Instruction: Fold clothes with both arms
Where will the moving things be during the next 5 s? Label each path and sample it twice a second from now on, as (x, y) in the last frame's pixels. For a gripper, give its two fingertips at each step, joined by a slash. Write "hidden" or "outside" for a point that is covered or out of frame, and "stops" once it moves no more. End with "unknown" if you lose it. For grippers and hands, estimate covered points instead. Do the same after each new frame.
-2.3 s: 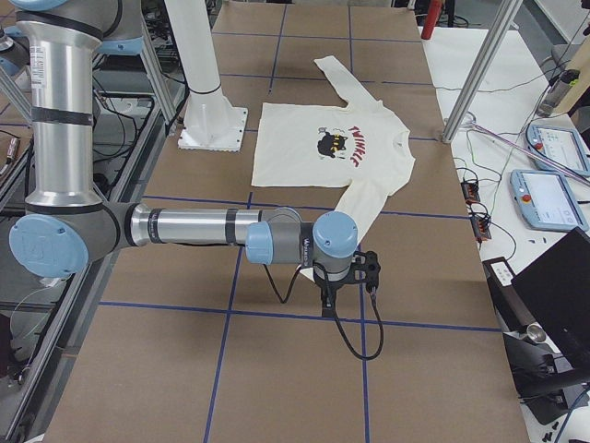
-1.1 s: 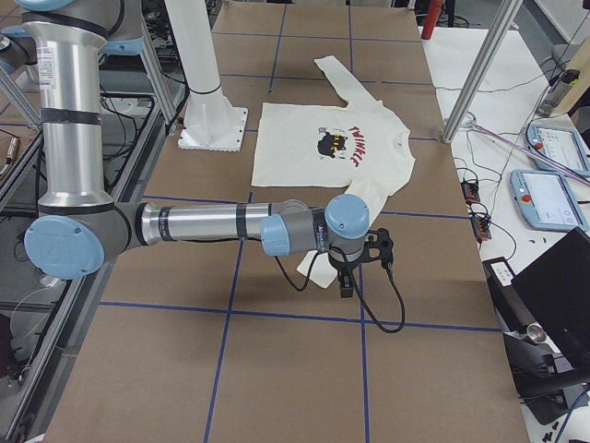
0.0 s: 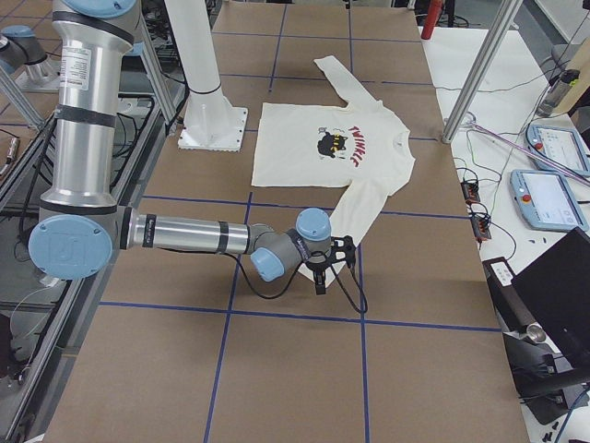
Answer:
cream long-sleeve printed shirt: (336, 157) (336, 157) (336, 157) (336, 157) (336, 156) (336, 156) (335, 151) (334, 147) (334, 144) stops
robot's right gripper: (319, 262)/(321, 289) (313, 260)/(316, 285) (310, 264)/(312, 289) (310, 266)/(312, 289) (312, 272)/(312, 280) (316, 265)/(316, 266) (343, 216)/(343, 217) (367, 154)/(367, 154) (380, 103)/(380, 103) (364, 95)/(364, 96) (366, 91)/(366, 94)

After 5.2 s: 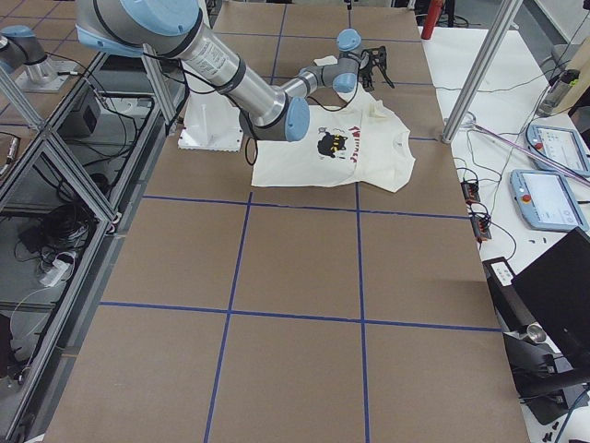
robot's left gripper: (356, 2)/(350, 10) (356, 3)/(350, 11) (354, 20)/(351, 28) (344, 41)/(346, 48) (333, 49)/(336, 56) (327, 51)/(330, 60) (325, 53)/(328, 62) (326, 55)/(328, 62) (327, 58)/(328, 62) stops
robot's right gripper: (370, 79)/(371, 90) (371, 77)/(370, 96) (370, 90)/(367, 105) (368, 121)/(367, 136) (364, 170)/(367, 191) (358, 198)/(363, 221) (356, 201)/(362, 224) (357, 201)/(362, 223) (357, 200)/(362, 223) (357, 201)/(362, 224) (354, 206)/(359, 230)

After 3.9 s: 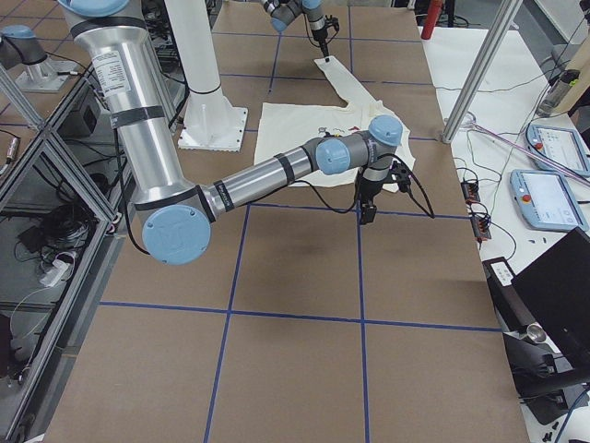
robot's left gripper: (326, 58)/(328, 62) (327, 59)/(327, 61) (328, 59)/(328, 59) (339, 63)/(339, 63) (363, 71)/(363, 72) (382, 84)/(382, 84) (383, 113)/(384, 113) (391, 120)/(391, 120) (388, 130)/(388, 130) (381, 142)/(381, 142) (374, 148)/(374, 148)
robot's right gripper: (357, 200)/(362, 223) (357, 201)/(362, 224) (356, 203)/(361, 227) (348, 215)/(352, 239) (341, 229)/(345, 254) (338, 234)/(341, 259) (338, 235)/(341, 261) stops

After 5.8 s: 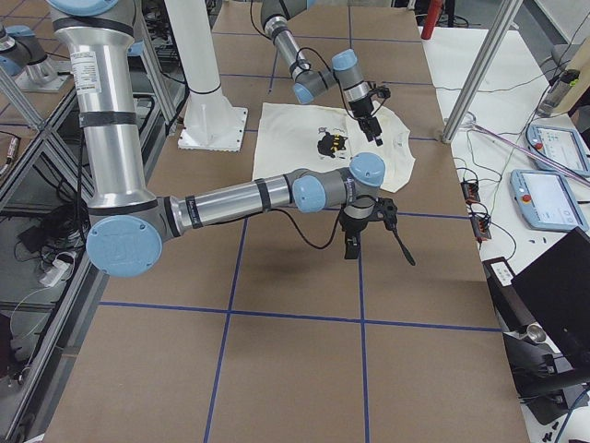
robot's left gripper: (371, 143)/(379, 147) (377, 130)/(383, 136) (361, 107)/(364, 113) (340, 79)/(341, 85) (327, 67)/(326, 74) (321, 68)/(320, 74) (320, 68)/(319, 75) (320, 68)/(319, 74) (320, 68)/(319, 74) (320, 68)/(319, 74) (313, 73)/(313, 80)
robot's right gripper: (345, 232)/(348, 258) (348, 221)/(351, 247) (351, 205)/(350, 230) (329, 193)/(326, 217) (298, 175)/(292, 196) (274, 170)/(268, 189) (266, 173)/(261, 191) (262, 174)/(258, 190) (260, 178)/(257, 188) (258, 182)/(258, 185) (259, 179)/(258, 179)

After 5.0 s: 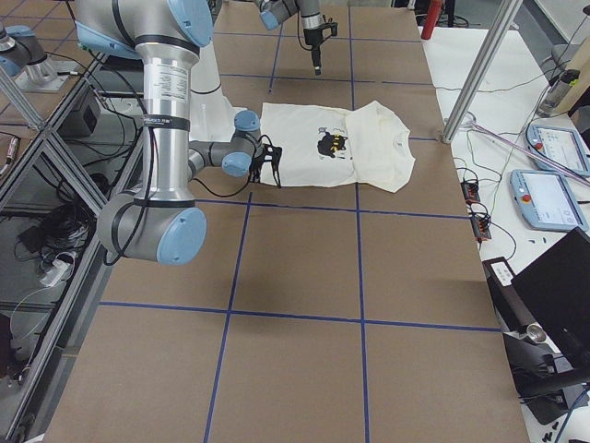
robot's left gripper: (316, 72)/(315, 78) (287, 89)/(289, 96) (272, 97)/(273, 106) (268, 99)/(269, 108) (268, 101)/(269, 108) (268, 103)/(268, 107) (268, 102)/(268, 107) (267, 103)/(268, 108) (267, 105)/(267, 106) (267, 104)/(267, 104) (263, 94)/(263, 94)
robot's right gripper: (258, 179)/(258, 180) (259, 175)/(259, 175) (259, 174)/(259, 174) (259, 173)/(259, 173) (259, 173)/(259, 174) (258, 174)/(258, 174) (258, 174)/(258, 174) (258, 174)/(258, 175) (259, 174)/(258, 175) (258, 172)/(258, 173) (249, 170)/(249, 171)

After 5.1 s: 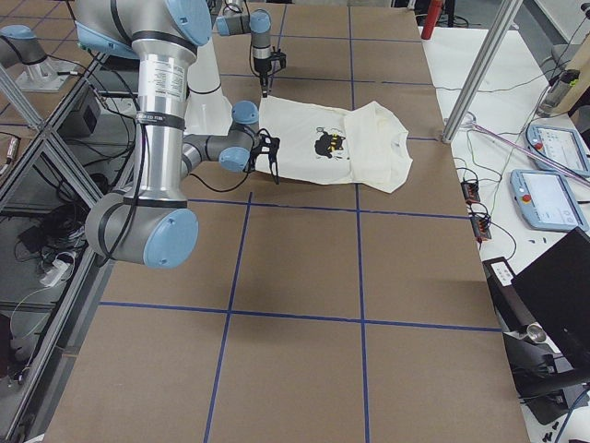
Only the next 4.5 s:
cream long-sleeve printed shirt: (331, 143) (324, 142) (317, 142) (314, 141) (322, 140) (330, 139) stops
robot's left gripper: (259, 91)/(259, 91) (239, 84)/(239, 84) (236, 82)/(236, 82) (261, 77)/(261, 77) (291, 79)/(291, 79) (315, 79)/(315, 80) (330, 82)/(330, 82) (326, 74)/(326, 74) (319, 67)/(319, 67) (324, 76)/(324, 76)
robot's right gripper: (246, 170)/(246, 171) (231, 167)/(231, 167) (235, 164)/(234, 164) (268, 158)/(267, 159) (304, 159)/(304, 159) (332, 162)/(331, 162) (354, 159)/(354, 159) (353, 151)/(353, 151) (345, 143)/(344, 144) (357, 152)/(356, 153)

